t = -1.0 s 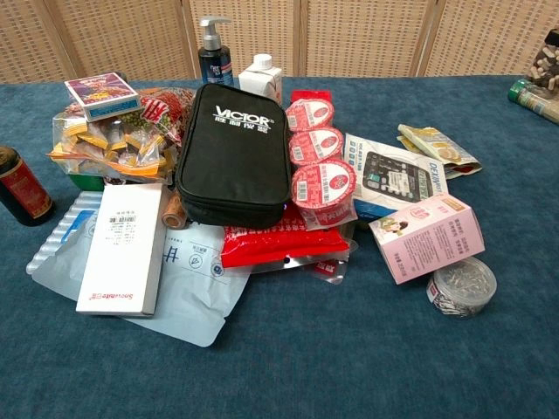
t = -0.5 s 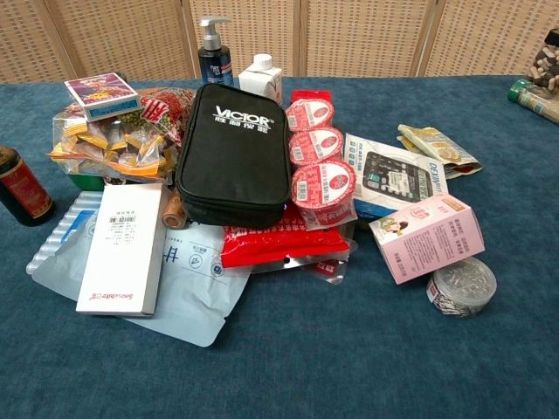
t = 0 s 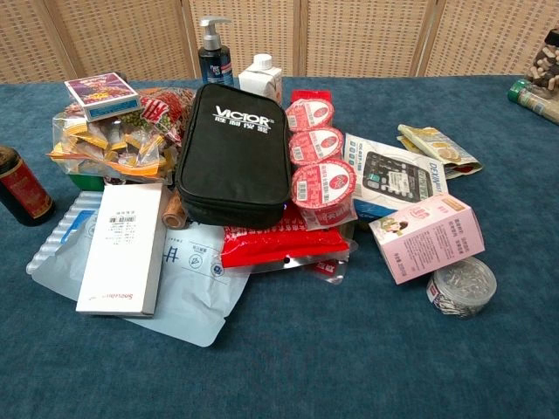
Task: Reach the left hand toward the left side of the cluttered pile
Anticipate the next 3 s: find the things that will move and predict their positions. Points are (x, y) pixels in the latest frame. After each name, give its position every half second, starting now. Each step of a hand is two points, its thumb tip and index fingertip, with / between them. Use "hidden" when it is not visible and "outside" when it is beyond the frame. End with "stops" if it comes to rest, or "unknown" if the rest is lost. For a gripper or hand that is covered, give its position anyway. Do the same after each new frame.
dark bottle with red label: (23, 186) (23, 186) (23, 186) (23, 186) (1, 209) hidden hidden
left robot hand: outside outside outside (40, 189)/(30, 134) (31, 175)/(2, 157) (19, 159)/(0, 148) outside

